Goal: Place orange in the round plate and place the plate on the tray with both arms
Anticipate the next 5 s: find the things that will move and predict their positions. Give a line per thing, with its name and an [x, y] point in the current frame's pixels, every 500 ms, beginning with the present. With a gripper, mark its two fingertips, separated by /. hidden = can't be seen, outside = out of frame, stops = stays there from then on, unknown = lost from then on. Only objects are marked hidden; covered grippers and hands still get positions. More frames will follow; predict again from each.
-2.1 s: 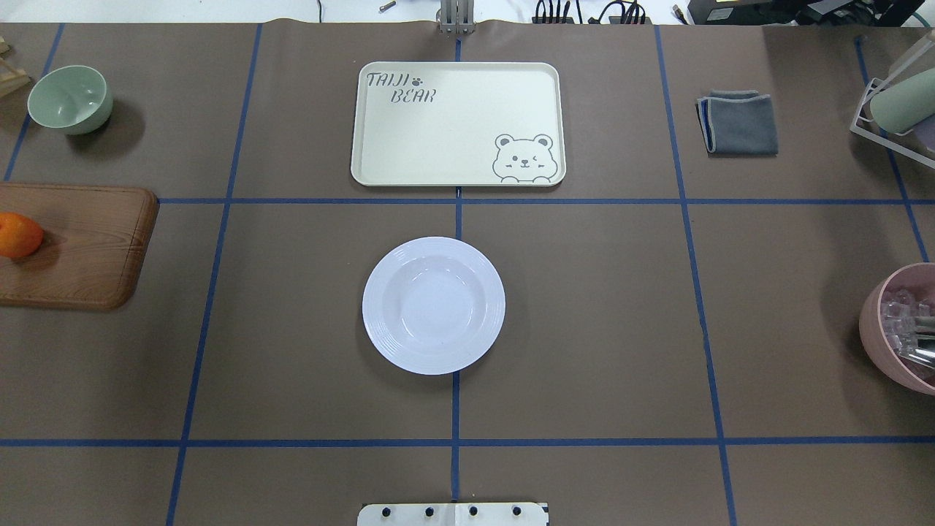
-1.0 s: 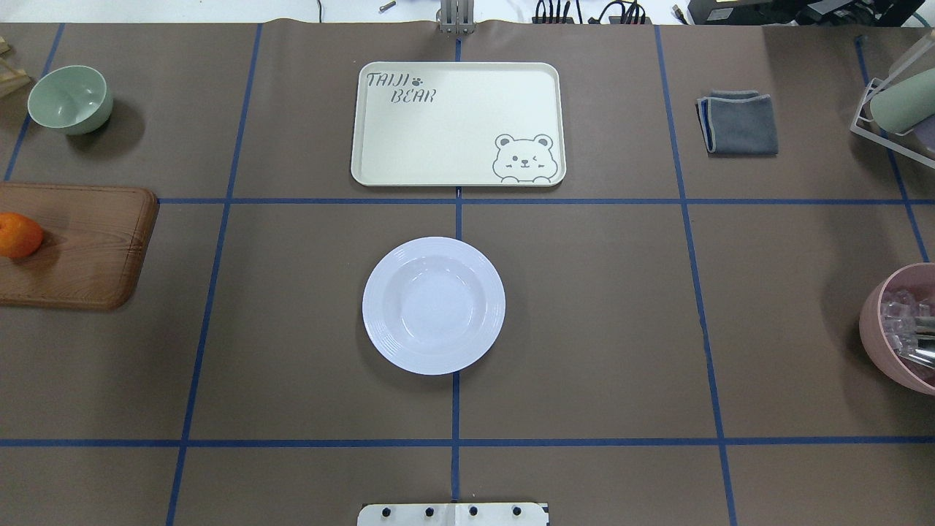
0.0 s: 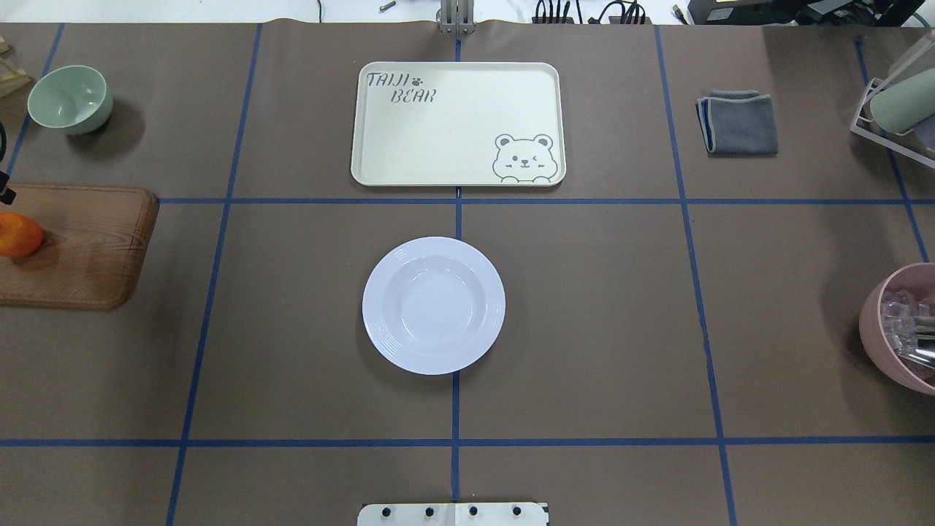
orange: [16, 235] [16, 235] [15, 235] [14, 235] [13, 234] [12, 227] [10, 219] [113, 162] [237, 200] [360, 262] [422, 282]
robot's left gripper: outside/[9, 198] outside/[18, 216] outside/[32, 228] outside/[40, 232] outside/[37, 236] [2, 236]/[39, 241] outside/[39, 202] [83, 147]/[132, 144] [245, 199]/[295, 191] [338, 262]/[385, 256] [408, 285]/[451, 277]

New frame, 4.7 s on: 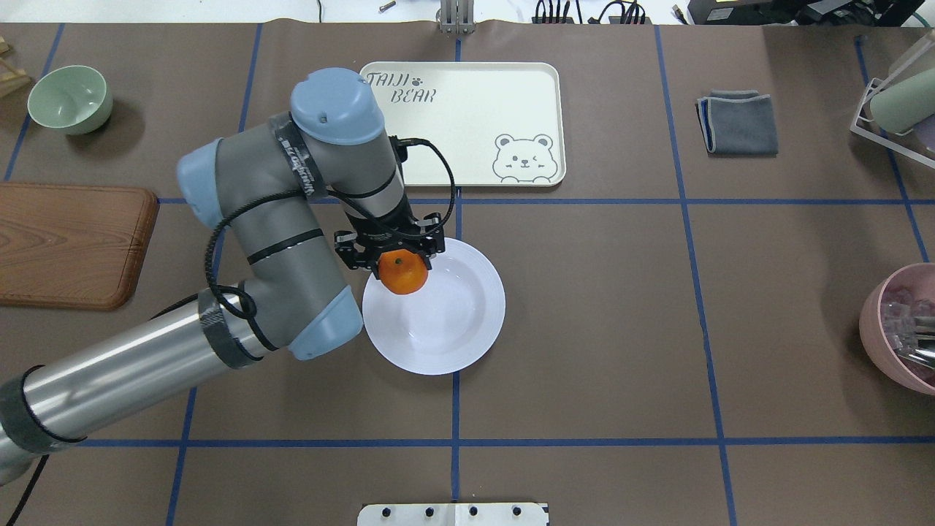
orange: [402, 270] [435, 289] [447, 295] stops
robot's left gripper: [378, 271]/[422, 264] [417, 293]/[459, 286] [402, 285]/[457, 275] [324, 226]/[382, 215] [238, 183]/[299, 179] [210, 175]/[271, 170] [201, 177]/[262, 172] [180, 167]/[242, 164] [156, 159]/[218, 158] [137, 155]/[200, 154] [136, 155]/[198, 153]
robot's right gripper: outside outside outside [914, 175]/outside [783, 193]/[828, 209] [638, 226]/[684, 246] [537, 265]/[583, 283] [490, 286]/[531, 302] [476, 285]/[515, 302] [470, 286]/[506, 304] [479, 289]/[511, 308]

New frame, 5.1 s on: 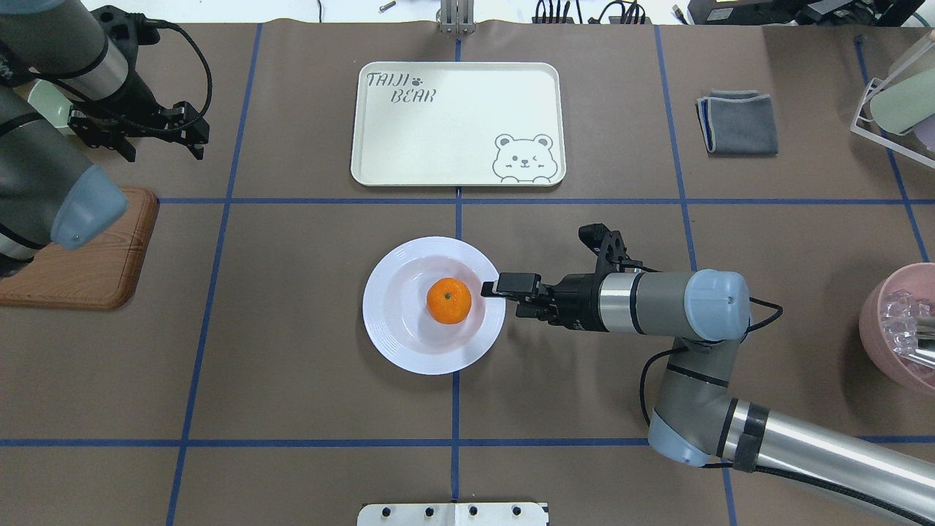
orange: [449, 301] [449, 301] [449, 301] [449, 301] [449, 301] [447, 300] [443, 299] [437, 297] [433, 294] [425, 291] [409, 285]
white round plate: [434, 305] [434, 305] [434, 305] [434, 305] [434, 305] [432, 305] [428, 304] [423, 302] [419, 300] [411, 297] [406, 294]
robot's right gripper: [478, 289]/[511, 309] [474, 294]/[506, 313] [462, 293]/[495, 312] [456, 292]/[489, 312] [452, 292]/[485, 312] [448, 291]/[481, 311] [442, 289]/[476, 310] [440, 286]/[471, 307] [437, 279]/[468, 302] [433, 279]/[457, 298] [434, 280]/[451, 294]

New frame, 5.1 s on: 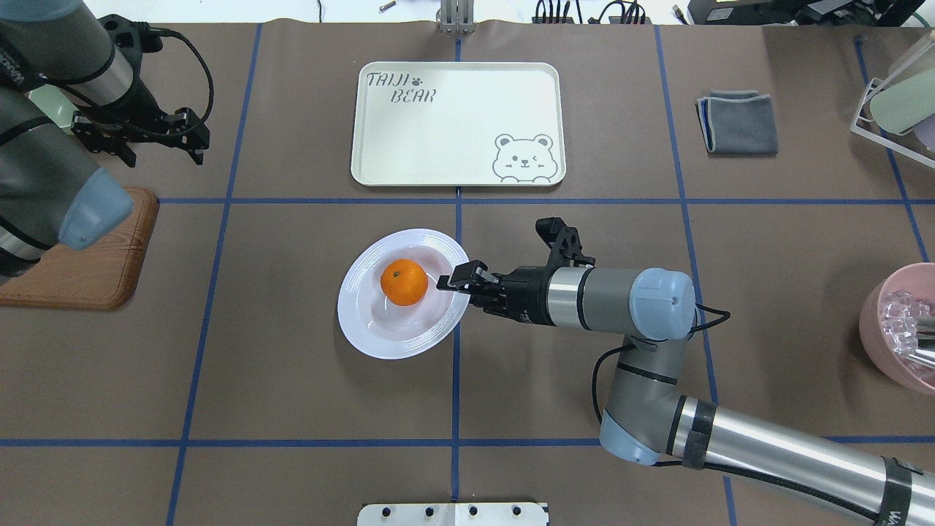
orange: [403, 282] [383, 273] [376, 260] [386, 214] [426, 132] [443, 84] [441, 75] [442, 79] stops
white round plate: [405, 294] [398, 289] [390, 276] [399, 231] [435, 147] [449, 98] [446, 88] stops
robot's left gripper: [136, 160]/[198, 159] [137, 160]/[199, 158] [137, 159]/[199, 158] [135, 155]/[197, 154] [130, 151]/[193, 150] [117, 142]/[180, 142] [66, 113]/[131, 122] [46, 99]/[112, 108] [35, 91]/[103, 100] stops
robot's right gripper: [434, 281]/[450, 293] [440, 285]/[442, 287] [434, 272]/[435, 273] [443, 234]/[445, 235] [474, 153]/[475, 155] [480, 106]/[481, 108] [472, 99]/[473, 101] [474, 101]/[475, 103] [466, 99]/[467, 101] stops

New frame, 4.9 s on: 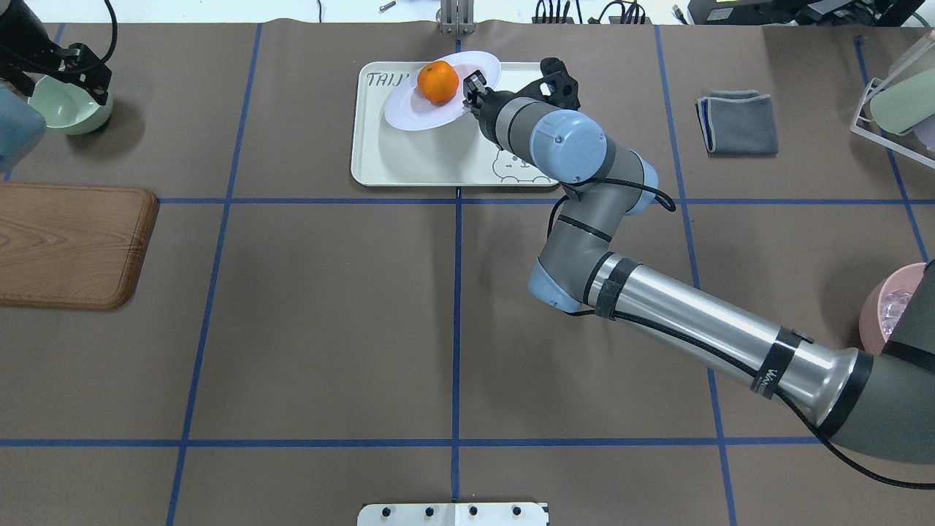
white round plate: [443, 91] [444, 92] [447, 95] [450, 101] [453, 106] stops
robot's left gripper: [32, 89]/[100, 98] [32, 89]/[100, 98] [33, 87]/[101, 96] [33, 86]/[101, 95] [32, 85]/[100, 94] [6, 87]/[76, 95] outside/[9, 107] outside outside outside outside
robot's right gripper: [466, 102]/[466, 104] [467, 104]/[469, 106] [468, 98]/[483, 122] [484, 119]/[518, 152] [529, 138]/[576, 158] [666, 129]/[718, 137] [810, 157]/[867, 152] [932, 171]/outside outside outside outside

